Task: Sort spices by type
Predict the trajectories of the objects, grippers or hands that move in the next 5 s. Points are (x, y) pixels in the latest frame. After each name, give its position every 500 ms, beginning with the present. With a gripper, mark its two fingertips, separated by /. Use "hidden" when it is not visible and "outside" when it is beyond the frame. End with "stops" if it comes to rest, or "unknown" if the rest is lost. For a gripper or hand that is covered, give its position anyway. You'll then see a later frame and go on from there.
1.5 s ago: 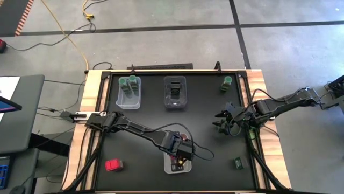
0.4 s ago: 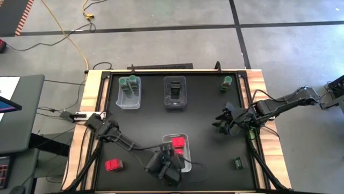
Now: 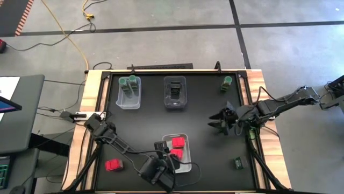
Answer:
robot's left gripper: (170, 153)/(171, 164) (166, 154)/(168, 165) (148, 144)/(148, 154) (131, 134)/(128, 144) (128, 133)/(125, 142) (128, 133)/(125, 142) (128, 132)/(126, 141) stops
robot's right gripper: (208, 125)/(209, 119) (202, 127)/(202, 120) (201, 121)/(208, 114) (214, 120)/(223, 117) (224, 125)/(234, 123) (220, 124)/(229, 121) (221, 122)/(230, 119) (221, 122)/(230, 119) (217, 124)/(229, 119) (217, 125)/(229, 122) (217, 127)/(227, 124)

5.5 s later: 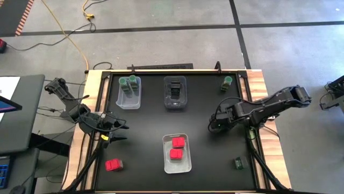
spice jar with green lid: (217, 125) (198, 119) (171, 113) (161, 115) (162, 121) stops
robot's left gripper: (129, 130)/(127, 139) (129, 130)/(127, 139) (127, 127)/(124, 137) (127, 126)/(124, 136) (126, 126)/(124, 135) (126, 126)/(124, 135) (127, 125)/(125, 134) (136, 121)/(137, 129) (147, 111)/(151, 118) (156, 103)/(164, 106) (163, 105)/(170, 111)
robot's right gripper: (217, 125)/(225, 124) (211, 118)/(219, 117) (181, 105)/(187, 103) (147, 117)/(154, 113) (158, 120)/(165, 117) (155, 121)/(164, 116) (167, 111)/(176, 103) (187, 114)/(195, 106) (206, 114)/(212, 108) (211, 113)/(213, 107) (212, 114)/(215, 108)

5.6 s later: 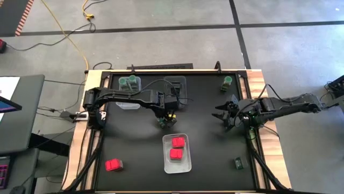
spice jar with green lid: (162, 121) (162, 121) (162, 121) (162, 121) (159, 118) hidden hidden hidden (128, 96) stops
robot's left gripper: (162, 114)/(168, 121) (158, 117)/(164, 123) (158, 119)/(164, 125) (158, 120)/(162, 125) (154, 117)/(158, 122) (134, 98)/(136, 104) (128, 89)/(129, 96) (124, 94)/(124, 100) (122, 94)/(122, 99) (124, 90)/(123, 96) (123, 88)/(122, 94)
robot's right gripper: (212, 115)/(215, 108) (212, 115)/(215, 108) (212, 115)/(215, 108) (212, 115)/(215, 108) (212, 114)/(215, 108) (212, 111)/(216, 105) (212, 108)/(216, 102) stops

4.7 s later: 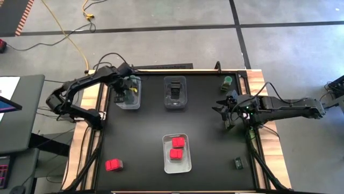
robot's left gripper: (123, 89)/(123, 95) (123, 87)/(123, 93) (122, 89)/(122, 95) (122, 88)/(122, 95) (122, 88)/(122, 95) (122, 88)/(122, 95) (122, 87)/(122, 96) (121, 87)/(121, 97) (120, 84)/(120, 94) (114, 81)/(118, 91) (115, 81)/(121, 90)

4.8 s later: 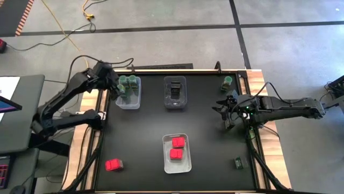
dark rectangular spice tin: (230, 123) (230, 123) (230, 123) (230, 123) (230, 123) (230, 123) (230, 123) (228, 121) (214, 106) (193, 80) (175, 83)
robot's left gripper: (113, 80)/(119, 89) (125, 83)/(129, 92) (119, 82)/(124, 92) (119, 86)/(123, 96) stops
robot's right gripper: (212, 108)/(216, 102) (209, 103)/(213, 98) (205, 76)/(211, 72) (218, 83)/(228, 81) (227, 111)/(238, 111) (226, 120)/(237, 121) (227, 122)/(237, 123) (228, 123)/(233, 123) (217, 110)/(222, 109) (195, 81)/(199, 77) (176, 85)/(178, 80)

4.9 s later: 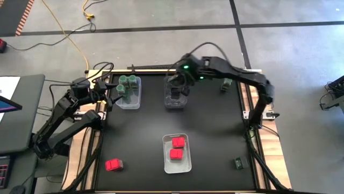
dark rectangular spice tin: (175, 81) (174, 92) (175, 94) (175, 96) stops
robot's right gripper: (178, 83)/(180, 78) (176, 93)/(177, 87) (176, 97)/(177, 92) (176, 98)/(176, 93) (176, 96)/(176, 91) (176, 96)/(176, 91) (176, 96)/(176, 90) (176, 96)/(176, 90) (176, 96)/(177, 88) (180, 87)/(183, 80) (191, 90)/(196, 84)

